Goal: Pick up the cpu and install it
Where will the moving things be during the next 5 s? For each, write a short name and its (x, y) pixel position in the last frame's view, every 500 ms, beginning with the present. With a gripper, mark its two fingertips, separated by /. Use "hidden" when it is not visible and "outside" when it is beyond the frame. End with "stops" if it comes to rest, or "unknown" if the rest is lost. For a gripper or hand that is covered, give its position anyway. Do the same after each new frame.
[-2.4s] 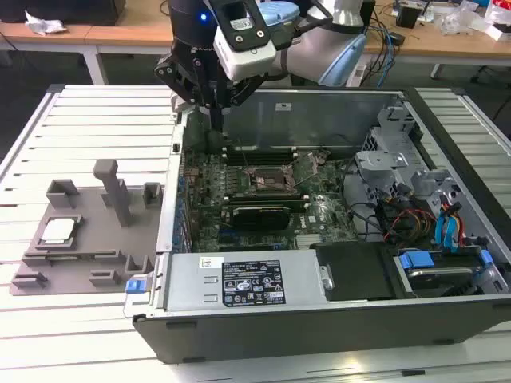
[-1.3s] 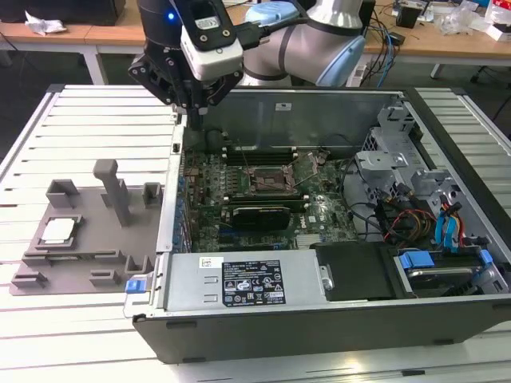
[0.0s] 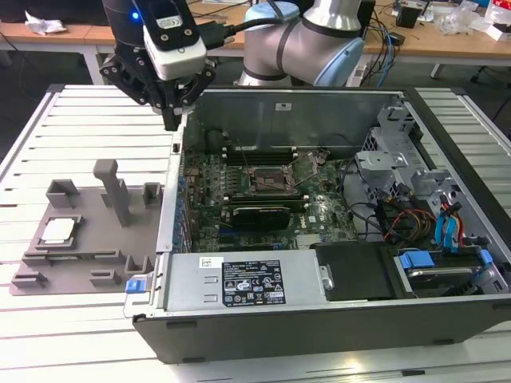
gripper: (172, 133)/(171, 133) (158, 133)/(157, 133) (141, 133)/(140, 133) (124, 133)/(124, 133) (111, 134)/(111, 134) (102, 134)/(101, 134) (92, 134)/(91, 134) (83, 134)/(83, 134) (75, 134)/(75, 134) (65, 134)/(65, 134) (57, 134)/(57, 134)

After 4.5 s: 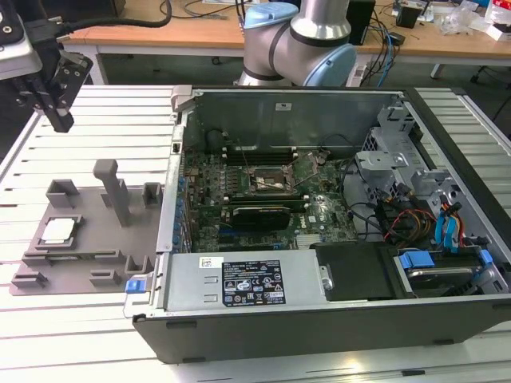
gripper: (65, 134)/(65, 134) (57, 134)/(57, 134) (48, 134)/(48, 134) (38, 134)/(38, 134) (24, 134)/(24, 134) (20, 135)/(19, 135) stops

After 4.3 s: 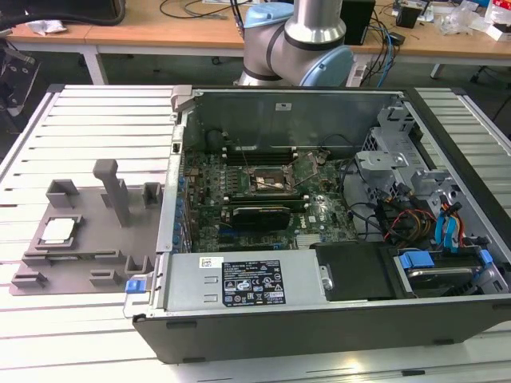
gripper: (19, 134)/(19, 134) (19, 134)/(18, 134) (25, 134)/(12, 135) (32, 133)/(4, 135) (31, 136)/(3, 137) (31, 137)/(4, 137) (38, 136)/outside (40, 139)/outside (41, 142)/outside (43, 144)/(1, 145) (44, 146)/(3, 147)

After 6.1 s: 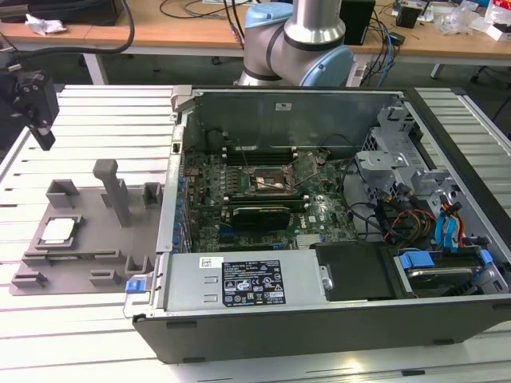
gripper: (47, 152)/(7, 152) (49, 154)/(8, 155) (50, 156)/(10, 156) (51, 158)/(11, 158) (52, 160)/(13, 160) (53, 162)/(14, 162) (54, 163)/(15, 164) (56, 166)/(17, 166) (57, 168)/(19, 168) (58, 170)/(20, 170) (59, 171)/(21, 172)

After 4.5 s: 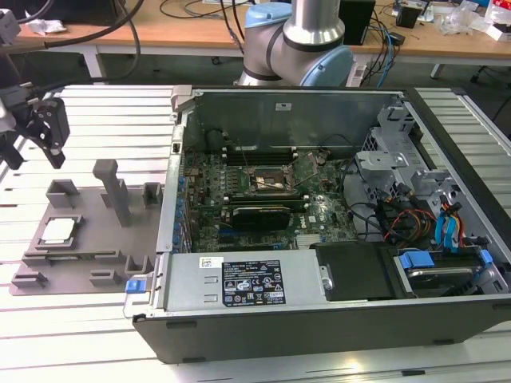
gripper: (58, 170)/(20, 170) (59, 171)/(21, 172) (60, 173)/(23, 174) (62, 175)/(24, 176) (63, 178)/(26, 178) (65, 181)/(28, 181) (66, 183)/(30, 184) (68, 186)/(32, 186) (70, 190)/(35, 191) (71, 192)/(36, 192) (73, 194)/(38, 194)

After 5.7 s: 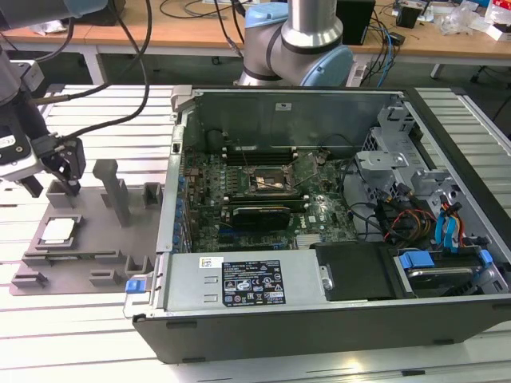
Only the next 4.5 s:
gripper: (75, 197)/(40, 198) (76, 199)/(42, 200) (77, 202)/(44, 202) (78, 203)/(45, 204) (78, 208)/(44, 209) (74, 215)/(40, 216) (71, 217)/(37, 219) (70, 223)/(37, 225) (73, 228)/(40, 230) (74, 231)/(42, 233)

